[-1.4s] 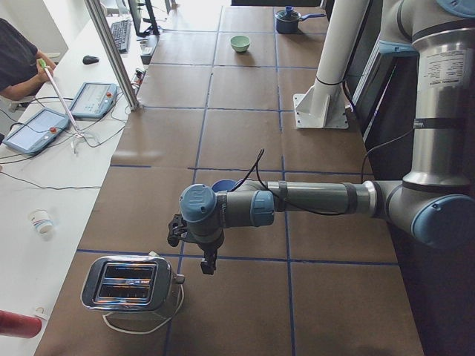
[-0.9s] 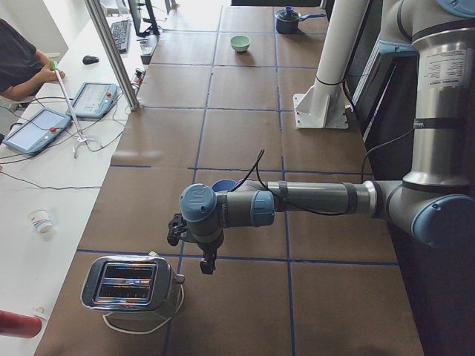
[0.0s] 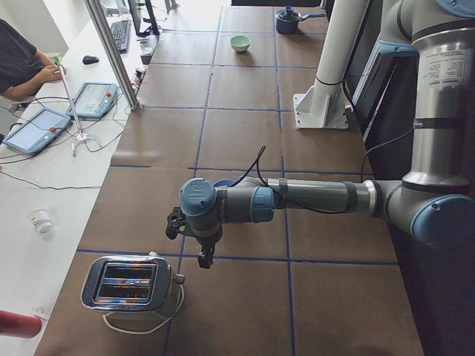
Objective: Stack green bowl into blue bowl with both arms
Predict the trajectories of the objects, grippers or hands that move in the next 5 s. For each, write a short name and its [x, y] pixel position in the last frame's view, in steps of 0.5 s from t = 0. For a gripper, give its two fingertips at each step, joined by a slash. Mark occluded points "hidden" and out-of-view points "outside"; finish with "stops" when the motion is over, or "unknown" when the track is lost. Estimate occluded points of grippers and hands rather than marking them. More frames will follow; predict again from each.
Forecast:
blue bowl: [225, 194] [225, 194] [225, 194] [225, 194] [225, 194] [225, 194] [225, 194] [221, 173] [215, 143] [215, 113] [222, 105]
robot's left gripper: [211, 262]/[217, 235] [212, 258]/[218, 231] [213, 240]/[220, 215] [221, 215]/[223, 192] [226, 219]/[226, 198] [228, 218]/[227, 198] [227, 214]/[227, 201] [229, 201]/[229, 200] [222, 163]/[221, 163] [222, 123]/[222, 122] [231, 111]/[231, 111]

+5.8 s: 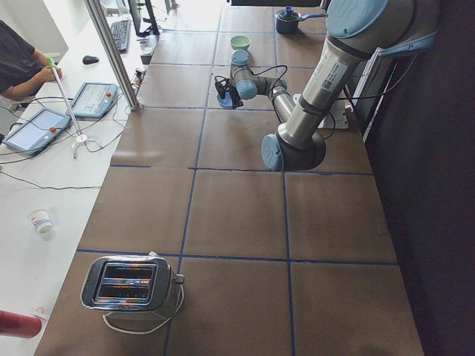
green bowl: [240, 44] [240, 44] [240, 44] [240, 44] [240, 44] [239, 43] [238, 43] [236, 42] [227, 43] [224, 58] [226, 72]
robot's left gripper: [235, 108]/[235, 108] [235, 111]/[232, 104] [230, 111]/[223, 98] [232, 107]/[225, 92] [230, 118]/[225, 102] [229, 122]/[225, 106] [229, 127]/[226, 111] [230, 138]/[227, 122] [230, 159]/[231, 143] [228, 174]/[233, 158] [221, 177]/[226, 160]
robot's right gripper: [228, 3]/outside [228, 4]/outside [229, 7]/[230, 2] [233, 22]/[235, 18] [238, 37]/[239, 32] [239, 40]/[240, 35] [239, 40]/[240, 39] [237, 38]/[237, 38] [227, 37]/[227, 37] [223, 50]/[223, 50] [232, 73]/[233, 73]

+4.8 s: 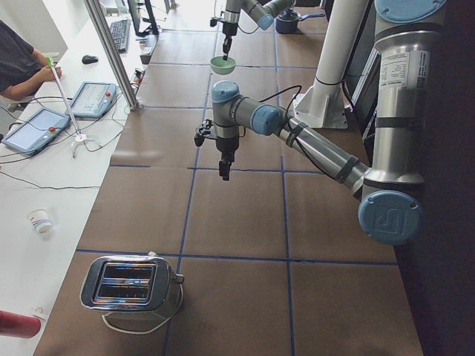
green bowl: [223, 65] [230, 79] [235, 89] [233, 89] [232, 91] [232, 95] [231, 98] stops
robot's left gripper: [227, 179]/[232, 162] [217, 179]/[223, 162] [214, 192]/[218, 174] [214, 194]/[217, 177] [214, 195]/[217, 177] [214, 195]/[217, 178] [214, 195]/[217, 177] [210, 201]/[214, 183] [208, 222]/[213, 199] [213, 240]/[220, 215] [216, 261]/[222, 235]
robot's right gripper: [226, 62]/[227, 61] [237, 80]/[237, 79] [238, 85]/[238, 84] [237, 85]/[237, 84] [235, 87]/[235, 87] [234, 88]/[234, 88] [233, 89]/[237, 85] [227, 70]/[231, 64] [225, 38]/[225, 32] [232, 17]/[229, 13] [234, 13]/[232, 8]

